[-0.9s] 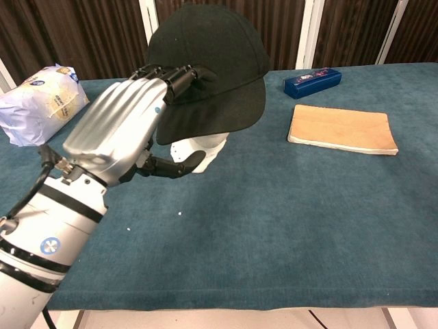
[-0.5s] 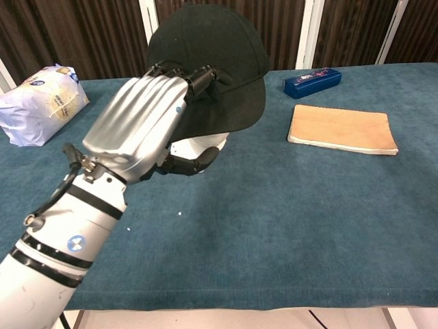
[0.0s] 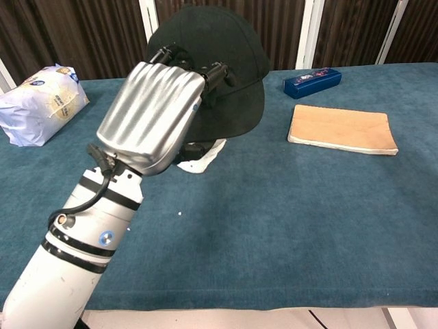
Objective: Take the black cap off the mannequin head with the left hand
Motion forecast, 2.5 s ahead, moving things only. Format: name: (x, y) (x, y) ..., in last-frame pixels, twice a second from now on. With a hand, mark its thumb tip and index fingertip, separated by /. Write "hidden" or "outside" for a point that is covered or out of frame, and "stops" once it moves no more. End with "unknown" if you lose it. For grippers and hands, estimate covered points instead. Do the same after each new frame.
black baseball cap: (207, 75) (199, 59) (196, 29) (164, 15) (95, 51) (51, 103)
left robot hand: (214, 137)/(234, 84) (204, 104)/(207, 88) (203, 58)/(203, 43) (166, 1)/(162, 0) (85, 49)/(87, 36) (41, 116)/(50, 100)

